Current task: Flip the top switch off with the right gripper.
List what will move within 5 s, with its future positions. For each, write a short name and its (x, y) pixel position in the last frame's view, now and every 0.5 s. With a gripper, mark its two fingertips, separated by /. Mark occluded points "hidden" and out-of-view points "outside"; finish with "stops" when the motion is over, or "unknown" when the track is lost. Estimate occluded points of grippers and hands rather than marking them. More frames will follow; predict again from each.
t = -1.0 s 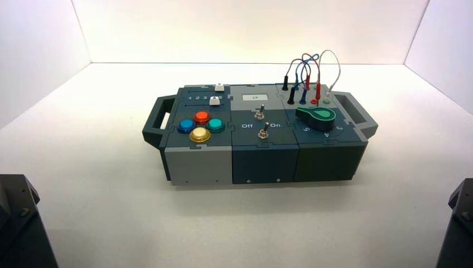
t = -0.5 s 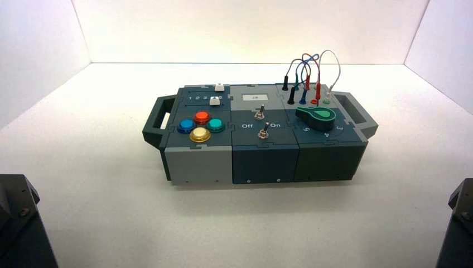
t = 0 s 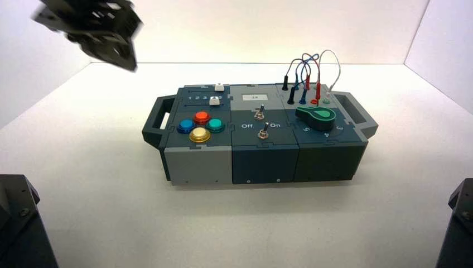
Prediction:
robot's left gripper: (132, 69)/(132, 69) (157, 105)/(157, 105) (173, 113)/(173, 113) stops
robot's right gripper: outside outside outside (331, 60)/(332, 60) (281, 92)/(281, 92) (278, 116)/(278, 116) (272, 109)/(272, 109) (267, 114)/(267, 114) (264, 113)/(264, 113) (261, 113)/(261, 113) (255, 116)/(255, 116)

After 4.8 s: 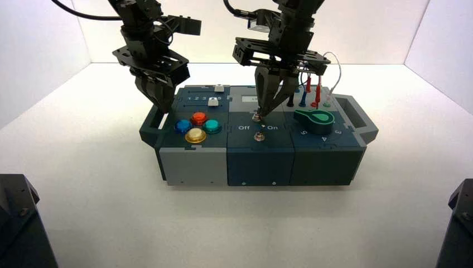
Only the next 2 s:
robot's right gripper: (258, 115)/(258, 115) (251, 116)/(251, 116) (201, 118)/(202, 118) (235, 92)/(235, 92) (257, 65)/(257, 65)

